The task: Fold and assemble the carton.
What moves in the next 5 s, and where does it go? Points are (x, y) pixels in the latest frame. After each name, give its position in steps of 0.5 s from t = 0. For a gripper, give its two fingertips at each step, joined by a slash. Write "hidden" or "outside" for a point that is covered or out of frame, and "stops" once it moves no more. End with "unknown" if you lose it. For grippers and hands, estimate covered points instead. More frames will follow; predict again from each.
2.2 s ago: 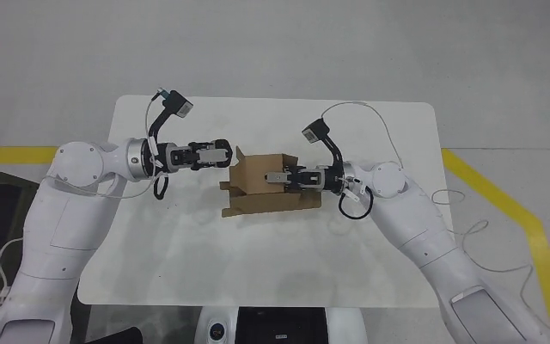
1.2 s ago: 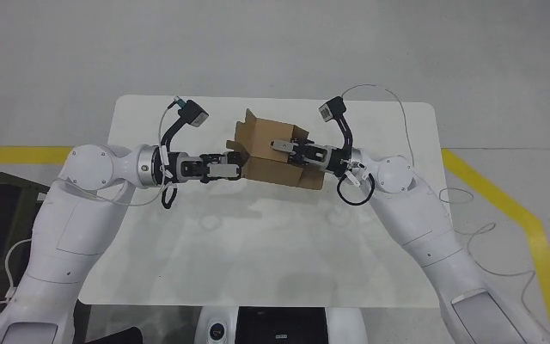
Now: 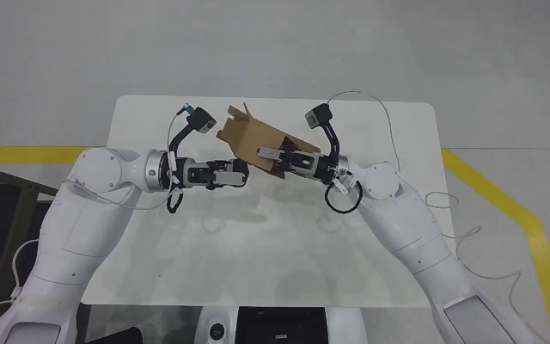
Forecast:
brown cardboard carton: (263, 144) (267, 147) (273, 160) (271, 170) (266, 172) (267, 167) (271, 157) (275, 150) (274, 150) (269, 156) (262, 165)
robot's left gripper: (249, 173)/(243, 180) (249, 175)/(243, 182) (219, 154)/(212, 154) (228, 162)/(221, 156) (237, 163)/(218, 148) (239, 160)/(220, 146) (240, 159)/(221, 145) (233, 159)/(217, 147) (239, 162)/(223, 152) (233, 156)/(217, 144) (240, 161)/(223, 152)
robot's right gripper: (257, 151)/(257, 152) (261, 147)/(261, 147) (272, 161)/(272, 161) (270, 169)/(270, 169) (264, 170)/(264, 170) (255, 177)/(255, 177) (253, 179)/(253, 179) (275, 145)/(275, 145) (271, 143)/(271, 143) (264, 157)/(263, 157) (255, 167)/(255, 167)

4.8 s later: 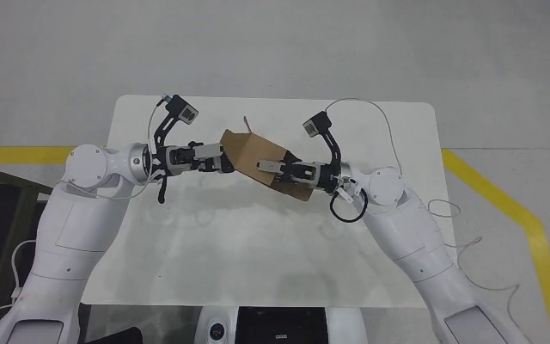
brown cardboard carton: (262, 163) (262, 167) (262, 165) (262, 164) (262, 165) (264, 173) (259, 186) (261, 175) (256, 176) (260, 173) (264, 172)
robot's left gripper: (238, 159)/(221, 149) (237, 158)/(218, 148) (239, 160)/(219, 150) (241, 169)/(219, 161) (246, 177)/(226, 171) (231, 159)/(213, 151) (224, 147)/(208, 137) (227, 154)/(207, 144) (234, 159)/(214, 149) (236, 158)/(216, 150) (218, 146)/(216, 150)
robot's right gripper: (257, 165)/(257, 165) (256, 170)/(256, 170) (253, 174)/(253, 174) (259, 167)/(259, 167) (261, 166)/(261, 166) (263, 174)/(263, 174) (258, 193)/(258, 193) (260, 174)/(260, 175) (250, 177)/(250, 177) (249, 178)/(248, 178) (261, 171)/(261, 171)

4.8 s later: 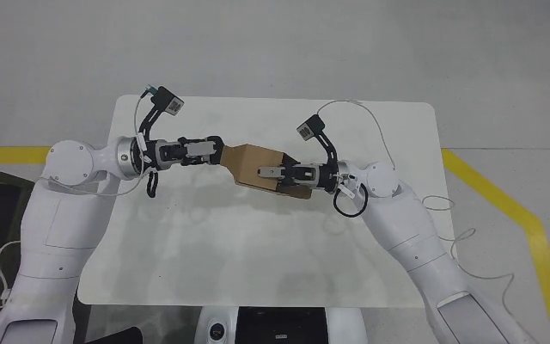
robot's left gripper: (226, 150)/(214, 147) (219, 152)/(230, 166) (210, 150)/(229, 162) (205, 153)/(225, 161) (212, 158)/(229, 166) (211, 155)/(225, 159) (220, 164)/(231, 168) (216, 157)/(226, 157) (219, 162)/(228, 160) (225, 167)/(233, 170) (228, 170)/(235, 172)
robot's right gripper: (257, 172)/(257, 172) (258, 175)/(258, 175) (259, 174)/(259, 174) (257, 178)/(257, 178) stops

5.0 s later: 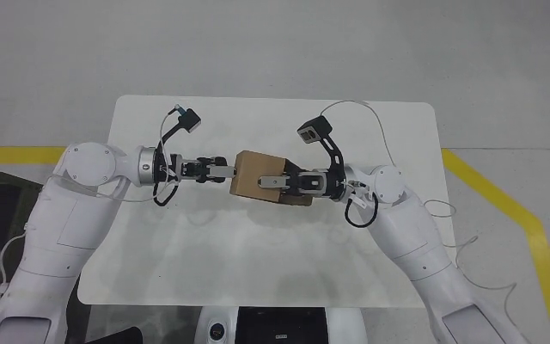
brown cardboard carton: (267, 178) (266, 179) (266, 179) (267, 179) (268, 179) (269, 178) (269, 179) (270, 179) (276, 179) (283, 181) (285, 181)
robot's left gripper: (228, 170)/(235, 172) (236, 177)/(238, 176) (242, 179)/(242, 177) (245, 180)/(245, 179) (246, 180)/(247, 179) (243, 177)/(244, 175) (242, 177)/(244, 175) (245, 179)/(248, 179) (225, 158)/(229, 162) (211, 141)/(222, 168) (213, 143)/(231, 191)
robot's right gripper: (258, 182)/(258, 182) (258, 184)/(257, 184) (260, 182)/(260, 182) (261, 182)/(261, 182) (262, 182)/(261, 182) (263, 181)/(263, 181) (262, 184)/(261, 184) (261, 185)/(261, 185) (264, 180)/(264, 180) (267, 182)/(267, 182) (269, 179)/(271, 182)

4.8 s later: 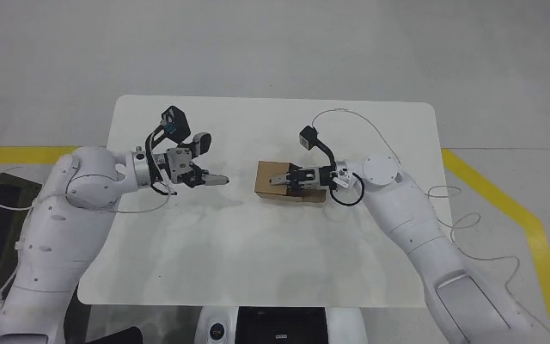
robot's left gripper: (211, 139)/(228, 182) (218, 148)/(232, 201) (238, 158)/(247, 213) (251, 159)/(262, 209) (257, 155)/(270, 203) (259, 154)/(272, 201) (262, 158)/(271, 206) (263, 160)/(270, 209) stops
robot's right gripper: (269, 181)/(269, 181) (273, 175)/(278, 185) (294, 165)/(294, 178) (311, 179)/(309, 187) (310, 184)/(308, 191) (303, 189)/(302, 196) (293, 194)/(291, 197) (283, 188)/(280, 193) (278, 190)/(275, 195) (293, 184)/(288, 190) (308, 175)/(305, 180)

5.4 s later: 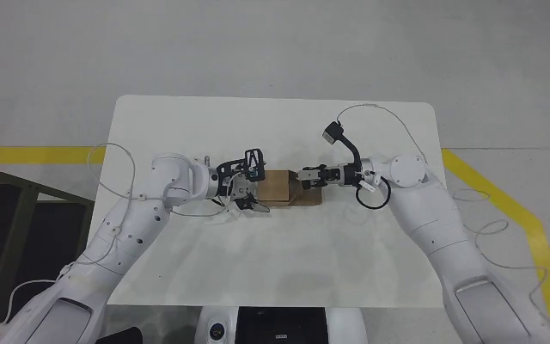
robot's right gripper: (298, 176)/(298, 178) (290, 186)/(292, 189) (286, 189)/(285, 194) (281, 188)/(280, 195) (278, 185)/(277, 194) (289, 184)/(288, 192) (295, 190)/(293, 200) (291, 178)/(288, 189) (292, 181)/(290, 191) (288, 191)/(285, 202) (286, 183)/(282, 195)

